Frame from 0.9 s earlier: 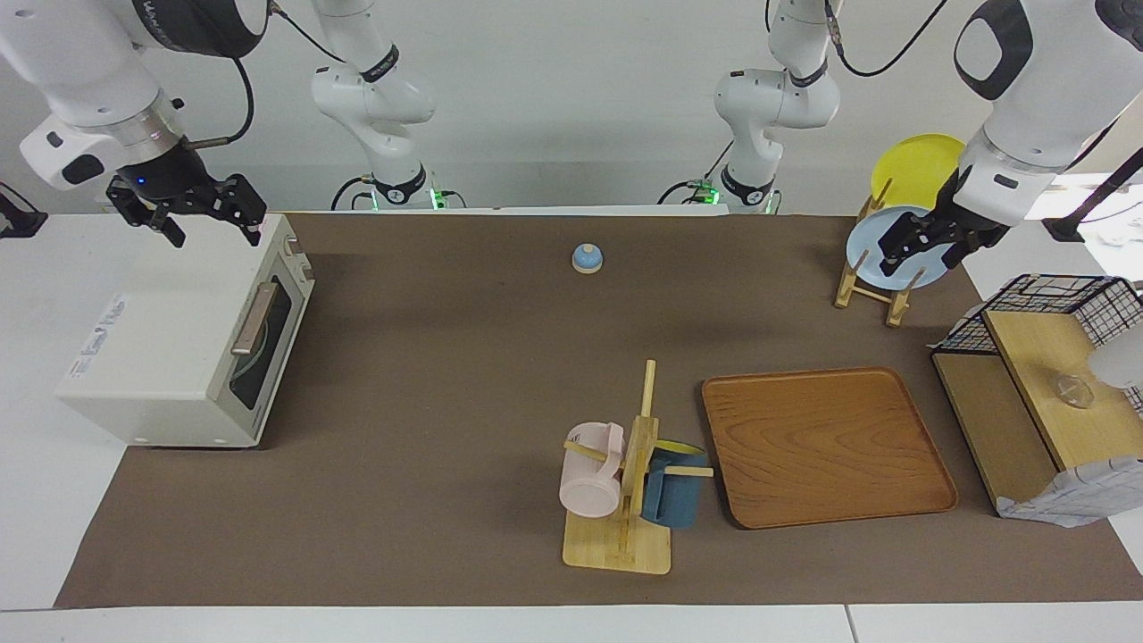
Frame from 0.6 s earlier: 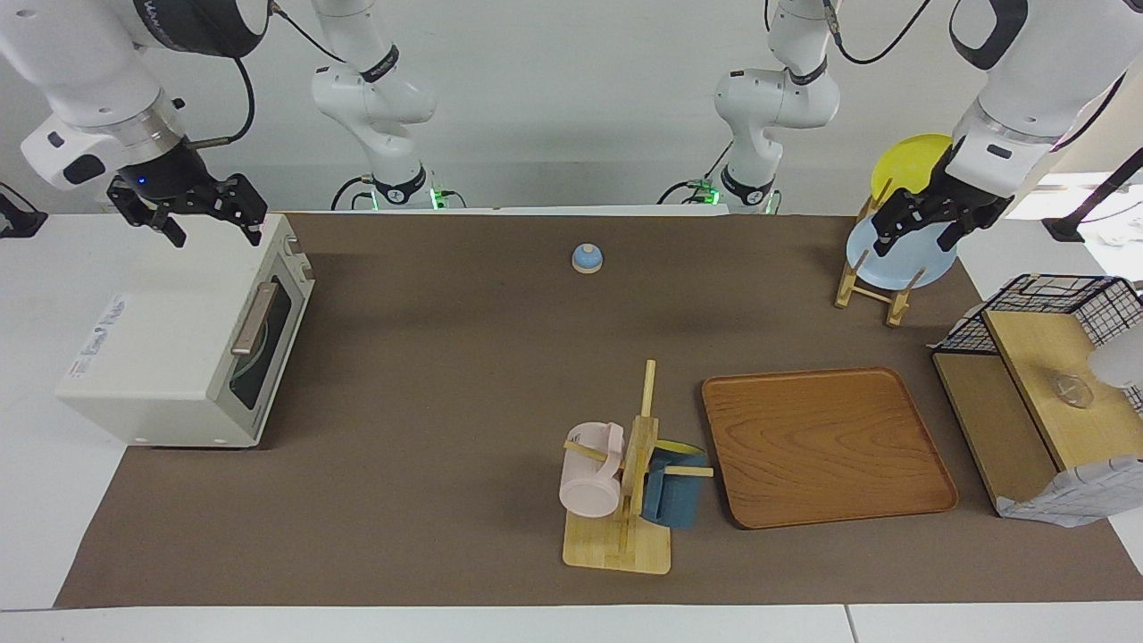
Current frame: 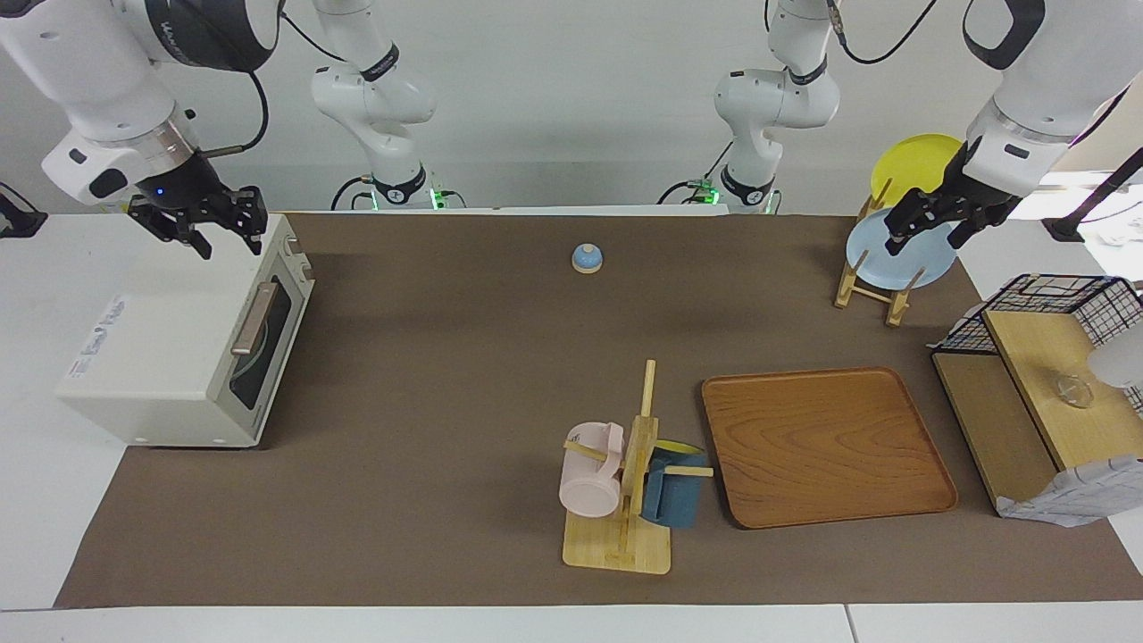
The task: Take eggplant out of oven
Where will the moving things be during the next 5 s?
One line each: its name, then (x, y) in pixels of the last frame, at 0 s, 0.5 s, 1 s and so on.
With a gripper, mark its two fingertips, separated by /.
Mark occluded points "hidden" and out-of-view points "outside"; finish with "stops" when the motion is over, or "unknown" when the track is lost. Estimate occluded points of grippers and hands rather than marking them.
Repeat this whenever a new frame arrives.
oven door: (266, 334) (266, 334) (266, 334) (268, 334) (319, 367) stops
green plate: hidden hidden hidden hidden (266, 347) (269, 347) (270, 347) (270, 347) (268, 350) (371, 339) (530, 337)
dark purple eggplant: hidden hidden hidden hidden (259, 343) (265, 343) (266, 343) (266, 343) (263, 346) (356, 339) (510, 339)
robot's right gripper: (209, 256)/(257, 252) (276, 315)/(277, 315) (262, 314)/(262, 314) (259, 313)/(260, 313) (386, 377)/(387, 377) (413, 374)/(432, 376) (335, 346)/(374, 348) (305, 343)/(342, 342) (315, 345)/(328, 344) (408, 331)/(409, 331) (608, 329)/(609, 329)

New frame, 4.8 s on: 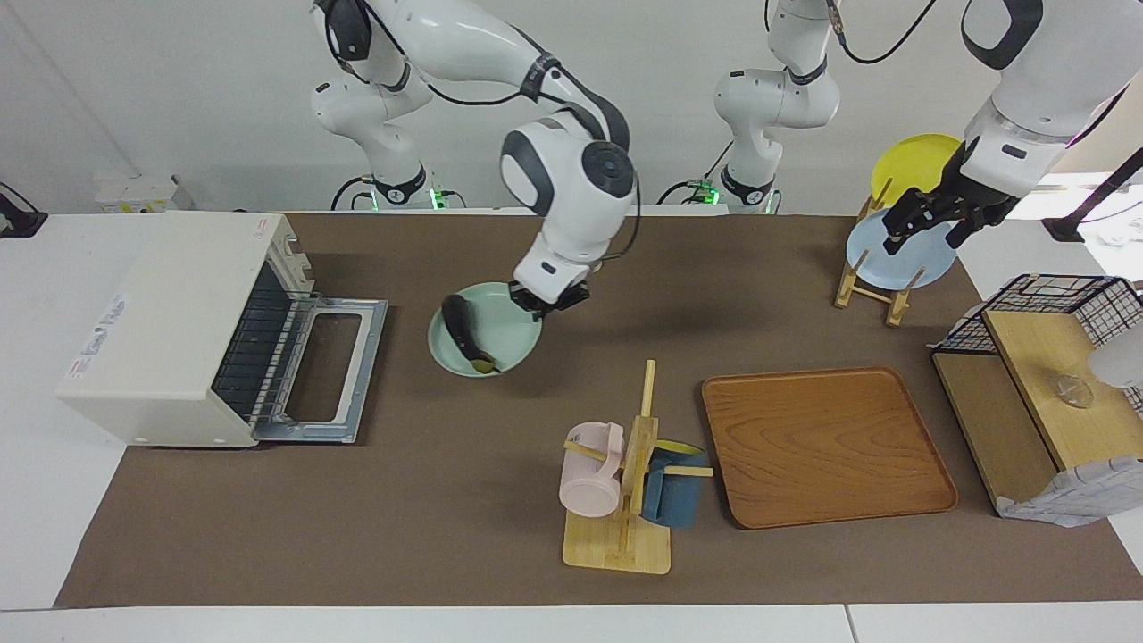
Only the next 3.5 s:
oven door: (323, 370) (323, 370) (323, 370) (323, 370) (323, 370) (322, 367) (300, 351) (277, 336)
green plate: (486, 330) (596, 346) stops
dark purple eggplant: (463, 334) (580, 346) (586, 350) (586, 350) (645, 373) (742, 413) (813, 443) (813, 443)
robot's left gripper: (894, 250)/(952, 241) (880, 248)/(939, 241) (764, 293)/(815, 285) (584, 345)/(628, 336) (586, 369)/(602, 364) (776, 437)/(791, 434) (833, 422)/(884, 411) (891, 252)/(951, 244)
robot's right gripper: (535, 319)/(536, 319) (643, 343)/(646, 343) (539, 334)/(586, 341) (398, 380)/(429, 380) (394, 373)/(397, 373) (375, 374)/(378, 374) (341, 351)/(345, 351) (256, 309)/(280, 309)

